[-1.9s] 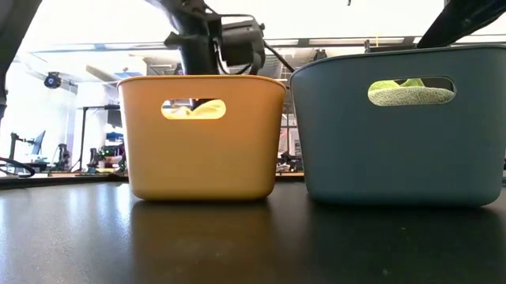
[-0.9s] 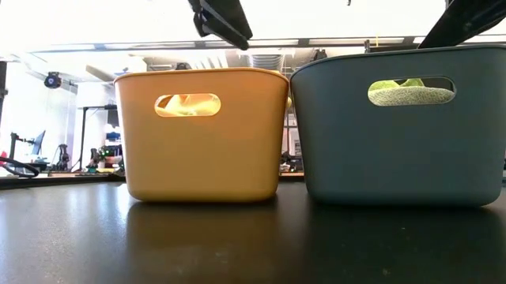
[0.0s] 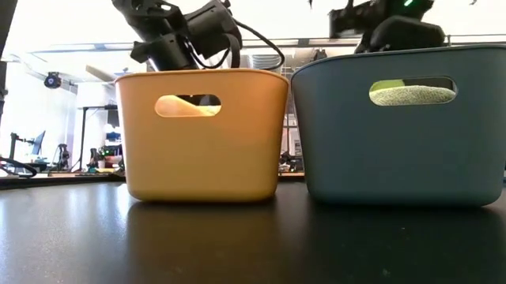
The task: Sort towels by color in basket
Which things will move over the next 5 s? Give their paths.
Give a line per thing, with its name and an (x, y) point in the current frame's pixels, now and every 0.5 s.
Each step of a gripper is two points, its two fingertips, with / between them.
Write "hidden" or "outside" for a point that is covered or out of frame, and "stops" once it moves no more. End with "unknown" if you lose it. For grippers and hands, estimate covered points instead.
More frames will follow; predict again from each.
yellow plastic basket: (202, 134) (197, 129) (190, 126) (191, 128) (193, 130) (195, 132) stops
gray-green plastic basket: (404, 125) (406, 125) (387, 129) stops
yellow towel: (196, 129) (190, 124) (185, 121) (188, 121) (192, 121) (195, 121) (203, 118) (193, 125) stops
green towel: (406, 114) (400, 118) (388, 123) (392, 123) (396, 122) stops
left gripper: (206, 153)/(214, 148) (201, 148)/(209, 144) (198, 136)/(206, 133) (184, 138)/(193, 135) (170, 140)/(180, 137) (157, 142)/(167, 140) (212, 99)/(223, 95) (182, 147)/(191, 144) (197, 125)/(206, 121) (188, 81)/(197, 76) (208, 115)/(216, 110)
right gripper: (370, 114)/(363, 110) (368, 139)/(360, 136) (352, 140)/(344, 138) (358, 121)/(350, 118) (364, 102)/(356, 98) (371, 82)/(361, 78) (372, 84)/(363, 80) (371, 82)/(363, 78) (353, 58)/(348, 54) (338, 43)/(333, 36) (326, 53)/(323, 44)

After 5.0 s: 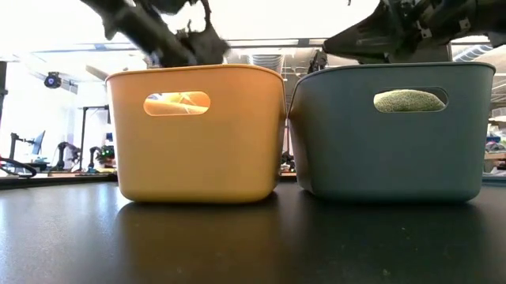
left gripper: (208, 115)/(216, 110) (203, 113)/(211, 107) (193, 67)/(196, 56) (170, 55)/(165, 40) (152, 61)/(144, 49) (136, 69)/(127, 57) (131, 70)/(122, 59) (129, 73)/(123, 63) (129, 76)/(125, 66) (130, 77)/(126, 68) (129, 80)/(126, 70)
right gripper: (326, 53)/(323, 44) (327, 40)/(325, 34) (356, 38)/(353, 31) (396, 24)/(393, 18) (407, 32)/(404, 25) (415, 37)/(412, 30) (409, 55)/(406, 48) (413, 83)/(410, 76) (414, 93)/(411, 86) stops

